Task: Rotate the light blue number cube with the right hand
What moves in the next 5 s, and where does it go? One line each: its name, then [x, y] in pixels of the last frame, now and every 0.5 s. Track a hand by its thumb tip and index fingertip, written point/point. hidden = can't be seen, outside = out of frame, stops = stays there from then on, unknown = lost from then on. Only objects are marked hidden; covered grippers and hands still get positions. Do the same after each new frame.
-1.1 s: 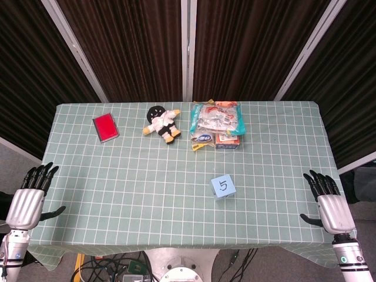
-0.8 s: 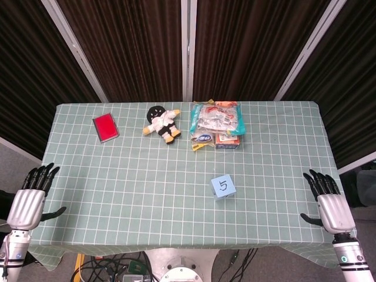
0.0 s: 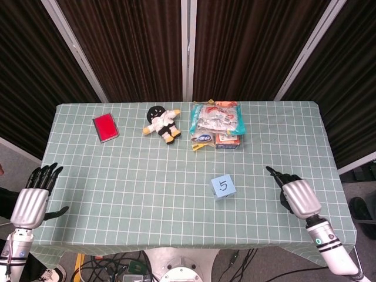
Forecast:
light blue number cube: [223, 187] [223, 187] [223, 187] [218, 190] [209, 191] [202, 190] [200, 186] [200, 180] [202, 178] [203, 176] [203, 175]
left robot hand: [68, 207]/[62, 167] [66, 208]/[60, 168] [65, 209]/[58, 168] [65, 209]/[58, 169] [64, 209]/[57, 169] [61, 209]/[54, 169] [58, 209]/[50, 169] [56, 209]/[48, 169] [54, 210]/[45, 169] [54, 210]/[45, 169] [57, 208]/[48, 168]
right robot hand: [288, 207]/[267, 167] [263, 204]/[238, 177] [260, 207]/[239, 188] [249, 213]/[229, 195] [234, 216]/[213, 200] [217, 211]/[197, 199] [206, 202]/[189, 192] [204, 191]/[189, 181] [203, 185]/[189, 174] [204, 180]/[190, 168] [214, 176]/[196, 154]

